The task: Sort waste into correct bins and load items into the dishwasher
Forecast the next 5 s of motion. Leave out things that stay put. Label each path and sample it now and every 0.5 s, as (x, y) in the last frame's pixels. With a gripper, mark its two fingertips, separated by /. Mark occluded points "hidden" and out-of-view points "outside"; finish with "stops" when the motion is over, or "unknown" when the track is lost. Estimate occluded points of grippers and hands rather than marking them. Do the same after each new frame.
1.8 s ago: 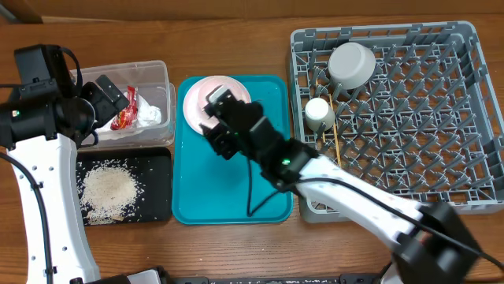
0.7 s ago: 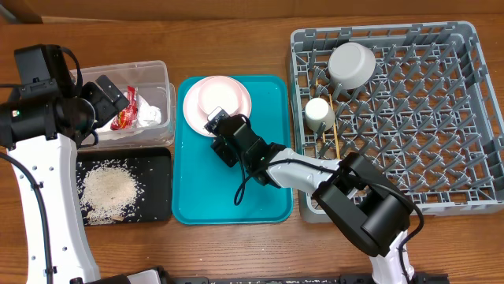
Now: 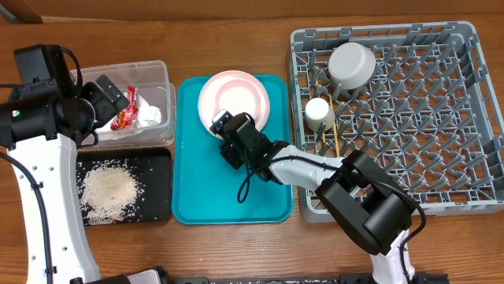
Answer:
small pink bowl: (238, 100) (261, 118) (251, 135) (240, 152) (234, 162) (234, 162) (234, 162) (252, 155) (281, 145) (311, 134) (321, 139)
pink plate: (234, 105) (252, 119) (243, 137) (233, 155) (228, 166) stops
robot's right gripper: (225, 144)/(232, 136) (236, 151)/(239, 147) (216, 186)/(218, 184) (203, 173)/(207, 169) (218, 170)/(223, 166) (221, 176)/(225, 172) (225, 180)/(227, 178) (220, 175)/(220, 174) (276, 134)/(276, 134) (318, 112)/(318, 112) (333, 137)/(333, 137)

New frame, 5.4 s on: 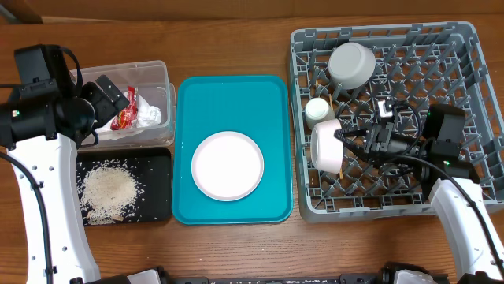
small pink bowl: (326, 146) (324, 159) (326, 164) (329, 170) (332, 174) stops
robot's right gripper: (335, 134)/(335, 134) (332, 146)/(332, 146) (342, 138)/(342, 141) (351, 135)/(353, 140) (306, 120)/(317, 121) (220, 172)/(236, 163) (221, 177)/(237, 167) (252, 160)/(269, 152) (251, 165)/(265, 158) (250, 164)/(262, 159) (247, 162)/(258, 158)

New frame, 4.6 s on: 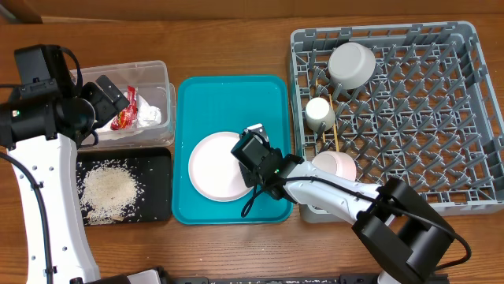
pink plate: (224, 166) (220, 167) (222, 157) (228, 141) (310, 89) (365, 99) (366, 111) (366, 114) stops
robot's right gripper: (249, 164)/(261, 159) (247, 162)/(258, 158) (250, 164)/(258, 161) (252, 149)/(252, 149) (350, 79)/(350, 79) (406, 99)/(406, 99) (393, 104)/(393, 104) (378, 97)/(388, 94) (312, 95)/(340, 83) (275, 110)/(309, 89) (274, 111)/(308, 89)

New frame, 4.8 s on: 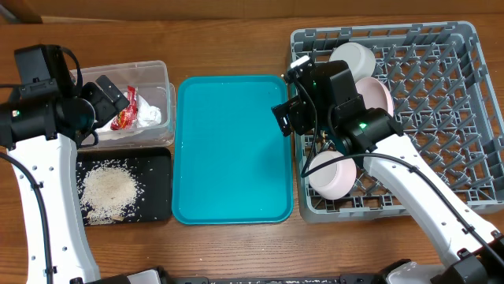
robot's left gripper: (84, 130)/(119, 99) (85, 130)/(119, 99) (84, 130)/(119, 99) (84, 130)/(119, 99) (85, 130)/(119, 99) (85, 130)/(119, 99) (85, 130)/(119, 99) (85, 130)/(119, 99) (85, 130)/(119, 99) (95, 124)/(135, 95) (97, 157)/(142, 132)
robot's right gripper: (274, 111)/(308, 89) (277, 114)/(311, 93) (317, 104)/(363, 80) (368, 151)/(418, 140) (367, 155)/(407, 150) (357, 162)/(396, 158) stops

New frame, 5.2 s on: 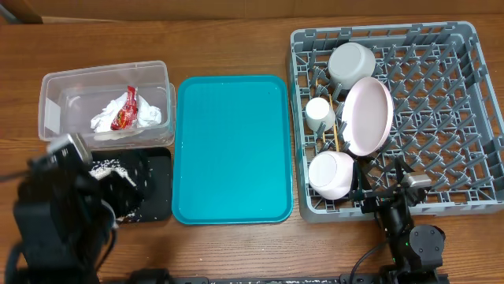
robot's left gripper: (100, 180)/(144, 156) (124, 177)/(158, 158) (127, 158)/(158, 150) (133, 166)/(168, 159) (132, 168)/(175, 166) stops

